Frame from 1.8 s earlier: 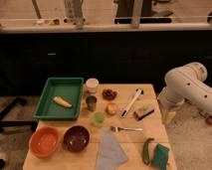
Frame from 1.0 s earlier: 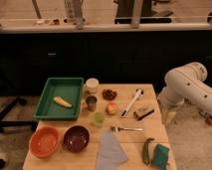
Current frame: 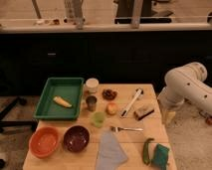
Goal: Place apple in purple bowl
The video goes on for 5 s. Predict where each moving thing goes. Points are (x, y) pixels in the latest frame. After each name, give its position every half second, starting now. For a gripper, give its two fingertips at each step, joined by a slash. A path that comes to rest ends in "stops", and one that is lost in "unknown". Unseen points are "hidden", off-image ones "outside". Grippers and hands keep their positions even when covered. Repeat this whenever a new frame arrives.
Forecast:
robot's right gripper: (164, 123)/(158, 99) (164, 123)/(158, 99) (164, 123)/(158, 99) (164, 123)/(158, 99) (164, 123)/(158, 99) (164, 123)/(158, 99) (164, 123)/(158, 99) (160, 122)/(153, 98) (150, 120)/(144, 97) (139, 117)/(132, 95) (128, 114)/(121, 94)

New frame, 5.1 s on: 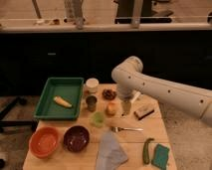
red-yellow apple: (112, 108) (112, 108) (112, 108) (112, 108) (112, 108) (112, 109) (112, 111) (116, 109) (117, 104) (120, 103) (123, 102)
robot's right gripper: (126, 114)/(119, 94) (121, 113)/(114, 94) (117, 113)/(110, 95) (115, 113)/(108, 96) (115, 114)/(108, 98) (116, 116)/(109, 100) (115, 116)/(110, 105) (116, 110)/(115, 109) (117, 104)/(116, 103) (119, 103)/(118, 101) (123, 102)/(122, 101)

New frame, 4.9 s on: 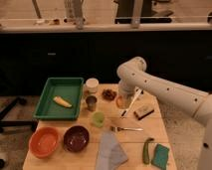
red-yellow apple: (122, 102) (125, 105) (128, 113) (128, 119) (128, 119) (119, 123) (108, 128) (99, 133) (92, 135) (84, 137) (79, 137)
robot's right gripper: (122, 102)/(122, 101) (125, 105)/(124, 103) (128, 113)/(127, 112) (128, 119)/(128, 117) (128, 119)/(128, 117) (119, 123)/(119, 121) (108, 127)/(107, 126) (100, 132)/(99, 131) (93, 135)/(92, 134) (84, 136)/(83, 135) (80, 135)/(79, 134)

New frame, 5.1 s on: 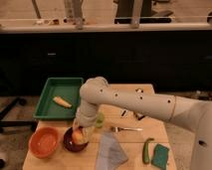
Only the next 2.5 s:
red-yellow apple: (79, 137) (75, 138) (72, 139) (66, 140) (68, 138) (74, 136)
robot's right gripper: (80, 135)/(79, 134) (78, 136)/(77, 135) (74, 138)/(73, 137) (68, 139)/(67, 138) (70, 136)/(69, 135) (76, 135)/(74, 134)

